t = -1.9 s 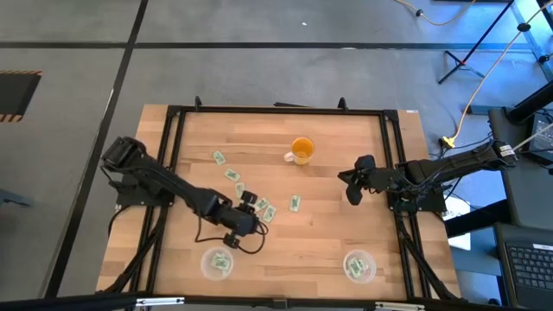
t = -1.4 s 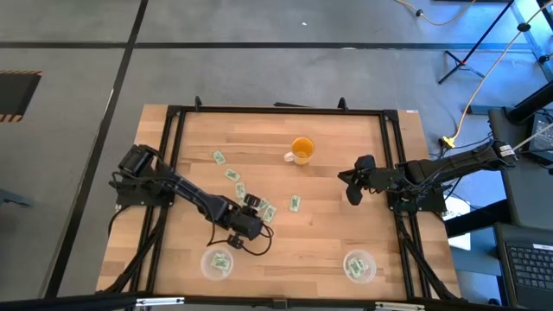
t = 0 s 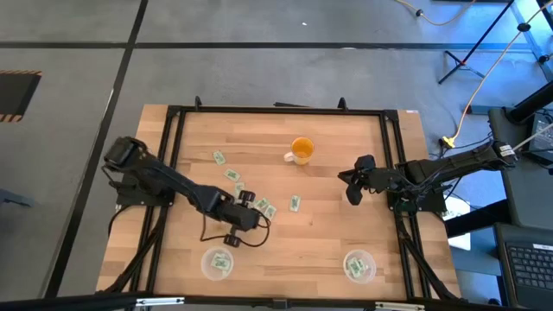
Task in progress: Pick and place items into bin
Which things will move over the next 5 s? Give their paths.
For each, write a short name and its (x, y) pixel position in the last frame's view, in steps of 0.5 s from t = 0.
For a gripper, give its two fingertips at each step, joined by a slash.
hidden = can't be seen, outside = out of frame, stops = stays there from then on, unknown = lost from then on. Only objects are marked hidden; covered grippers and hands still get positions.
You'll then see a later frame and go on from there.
robot's left gripper: (253, 224)/(253, 224) (229, 260)/(229, 260) (223, 270)/(223, 270) (223, 268)/(223, 270) (230, 256)/(227, 263) (245, 216)/(244, 221) (247, 202)/(246, 208) (259, 209)/(257, 216) (266, 215)/(264, 221) (265, 218)/(264, 221) (256, 218)/(256, 219)

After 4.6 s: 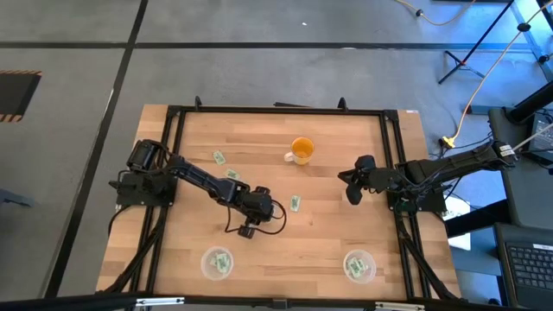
small green packet: hidden hidden (231, 246) (223, 264) (225, 265) (222, 259) stops
robot's left gripper: (264, 219)/(264, 220) (254, 222)/(254, 223) (227, 254)/(227, 254) (219, 263)/(219, 264) (223, 258)/(221, 263) (228, 249)/(225, 256) (229, 202)/(230, 209) (224, 191)/(226, 198) (231, 199)/(231, 206) stops
robot's right gripper: (338, 176)/(339, 174) (338, 176)/(339, 174) (338, 176)/(339, 174) (338, 176)/(339, 174) (334, 174)/(335, 172) (319, 183)/(319, 181) (304, 192)/(305, 189) (298, 200)/(301, 189) (296, 202)/(299, 193) stops

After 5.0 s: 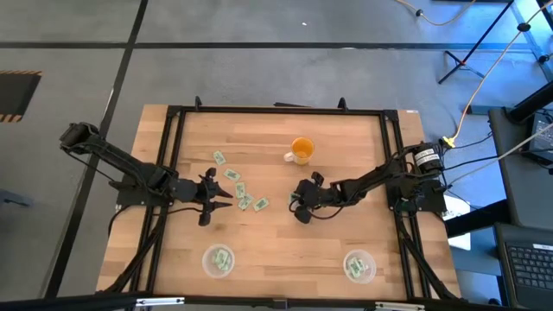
small green packet: (294, 201) (296, 201) (327, 232) (339, 247) (351, 261) (355, 266) (356, 264) stops
robot's left gripper: (233, 197)/(232, 204) (233, 198)/(232, 204) (233, 196)/(233, 203) (235, 195)/(235, 202) (236, 195)/(235, 202) (236, 195)/(235, 202) (236, 195)/(235, 202) (240, 191)/(239, 198) (257, 201)/(255, 207) stops
robot's right gripper: (294, 199)/(296, 195) (296, 198)/(297, 196) (326, 229)/(326, 228) (353, 257)/(353, 257) (361, 265)/(362, 264) (360, 265)/(363, 263) (361, 258)/(366, 255) (363, 217)/(369, 213) (340, 204)/(344, 199) (329, 194)/(333, 189) (327, 193)/(330, 188)

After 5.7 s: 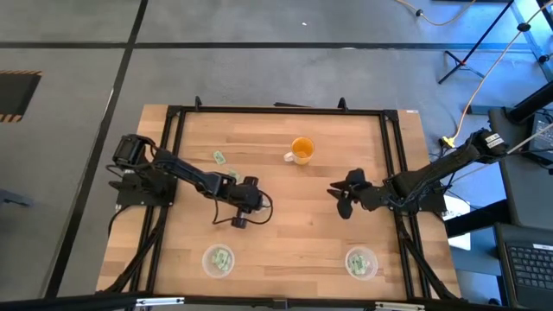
small green packet: (260, 204) (248, 222) (236, 239) (228, 252) (224, 260) (222, 262) stops
robot's left gripper: (256, 208)/(256, 208) (254, 216)/(254, 216) (231, 242)/(231, 242) (223, 256)/(223, 256) (221, 264)/(221, 264) (221, 263)/(220, 266) (227, 243)/(226, 247) (242, 207)/(241, 211) (246, 202)/(244, 205) stops

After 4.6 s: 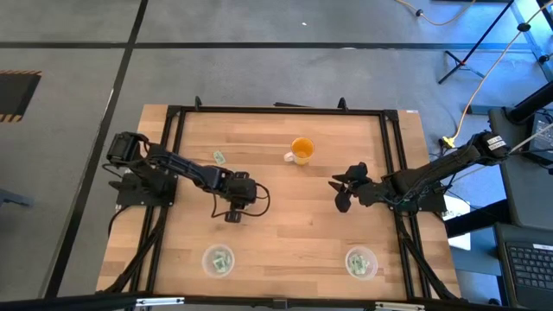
small green packet: hidden hidden (237, 215) (221, 249) (221, 260) stops
robot's left gripper: (246, 203)/(245, 205) (245, 206)/(245, 206) (238, 224)/(238, 224) (222, 254)/(222, 254) (222, 265)/(222, 265) (223, 263)/(221, 266) (230, 225)/(230, 228) (242, 186)/(242, 189) (246, 174)/(245, 180) (246, 177)/(245, 183) (244, 182)/(242, 187)

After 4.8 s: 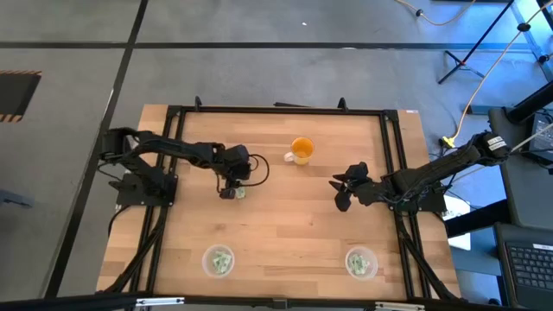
small green packet: (240, 190) (241, 188) (242, 188) (238, 202) (227, 231) (221, 249) (222, 254) (223, 258) stops
robot's left gripper: (244, 180)/(243, 186) (243, 183)/(242, 187) (242, 184)/(242, 184) (244, 193)/(244, 194) (227, 228)/(227, 228) (221, 250)/(221, 250) (222, 254)/(222, 255) (222, 249)/(220, 253) (229, 196)/(229, 200) (232, 169)/(232, 173) (238, 176)/(237, 180)

